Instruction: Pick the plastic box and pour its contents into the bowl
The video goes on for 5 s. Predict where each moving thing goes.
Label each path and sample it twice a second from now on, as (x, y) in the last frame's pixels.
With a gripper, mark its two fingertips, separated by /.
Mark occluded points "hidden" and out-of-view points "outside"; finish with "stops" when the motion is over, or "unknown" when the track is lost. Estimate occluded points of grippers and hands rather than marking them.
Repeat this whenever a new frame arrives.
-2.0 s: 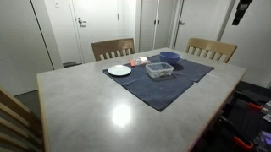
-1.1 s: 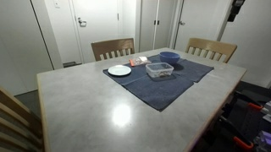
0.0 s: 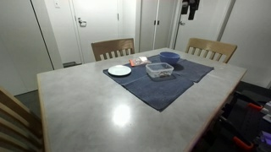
gripper: (190, 19)/(184, 15) (176, 30)/(168, 26) (167, 40)/(158, 36) (166, 40)/(157, 36) (162, 42)/(151, 41) (156, 49)/(144, 49) (154, 56)/(142, 57) (153, 62)/(141, 64) (152, 68)/(140, 70) (153, 73)/(140, 75) (153, 74)/(142, 76)

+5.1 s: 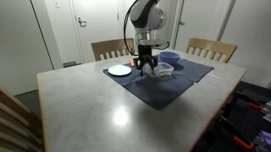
clear plastic box: (160, 71) (158, 71) (159, 71) (162, 70) (167, 63) (170, 55) (170, 52) (170, 51) (173, 47) (176, 39) (175, 34)
brown snack pieces: (163, 74) (161, 75) (161, 75) (164, 74) (169, 67) (171, 59) (171, 55) (171, 54) (174, 50) (176, 41) (176, 36)
gripper: (153, 74)/(142, 76) (150, 76)/(146, 77) (150, 76)/(148, 76) (153, 74)/(152, 74) (159, 69)/(158, 69) (163, 60)/(162, 61) (164, 55)/(163, 55) (164, 55)/(163, 56) (169, 52)/(168, 53) (174, 43)/(173, 44) (174, 38)/(174, 38)

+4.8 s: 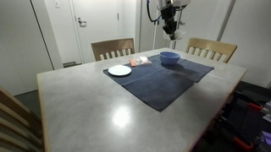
clear plastic box: (174, 35) (175, 33) (176, 31) (175, 28) (170, 28) (168, 31) (167, 34) (165, 35) (162, 37) stops
brown snack pieces: (175, 37) (176, 35) (177, 34) (175, 31) (170, 30) (168, 33) (167, 36) (164, 38) (162, 40) stops
gripper: (173, 39)/(173, 40) (175, 38)/(174, 38) (176, 36)/(175, 36) (176, 32)/(175, 33) (171, 31)/(171, 31) (169, 34)/(169, 34) (169, 38)/(169, 38) (167, 39)/(167, 39) (163, 42)/(163, 42) (162, 43)/(162, 43) (161, 42)/(161, 42)

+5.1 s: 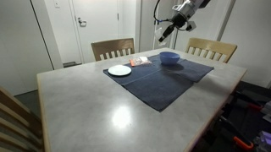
clear plastic box: (160, 37) (160, 39) (161, 42) (162, 43) (164, 43) (166, 44) (167, 44) (169, 44) (170, 42) (171, 37) (172, 35)
brown snack pieces: (160, 41) (160, 44) (161, 46) (162, 47) (164, 48) (166, 49) (167, 49) (168, 49) (170, 48) (170, 43) (170, 42)
gripper: (160, 42)/(160, 42) (159, 45)/(159, 45) (159, 47)/(159, 47) (161, 49)/(160, 49) (163, 50)/(163, 50) (165, 49)/(165, 49) (165, 49)/(165, 49) (166, 49)/(166, 50) (167, 49)/(167, 49) (168, 41)/(168, 41) (168, 40)/(168, 40)

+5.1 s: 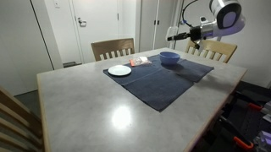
clear plastic box: (172, 35) (173, 39) (173, 40) (174, 38) (175, 36) (175, 36) (176, 30) (177, 28) (176, 29) (174, 30) (169, 30)
gripper: (168, 40)/(168, 41) (169, 44)/(169, 44) (170, 45)/(170, 45) (173, 43)/(173, 43) (175, 41)/(175, 41) (175, 42)/(176, 41) (176, 34)/(177, 34) (181, 29)/(182, 29) (180, 32)/(181, 31) (178, 31)/(179, 31) (173, 30)/(173, 29)

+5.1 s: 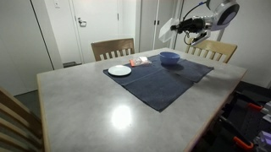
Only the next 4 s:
clear plastic box: (169, 30) (163, 39) (159, 44) (153, 51) (157, 65) (171, 63) (161, 67) (161, 71) (161, 73)
gripper: (171, 30)/(172, 29) (164, 38)/(165, 38) (161, 43)/(161, 43) (148, 51)/(148, 50) (151, 67)/(150, 67) (165, 64)/(164, 64) (155, 71)/(154, 71) (155, 77)/(154, 77) (157, 72)/(150, 75)

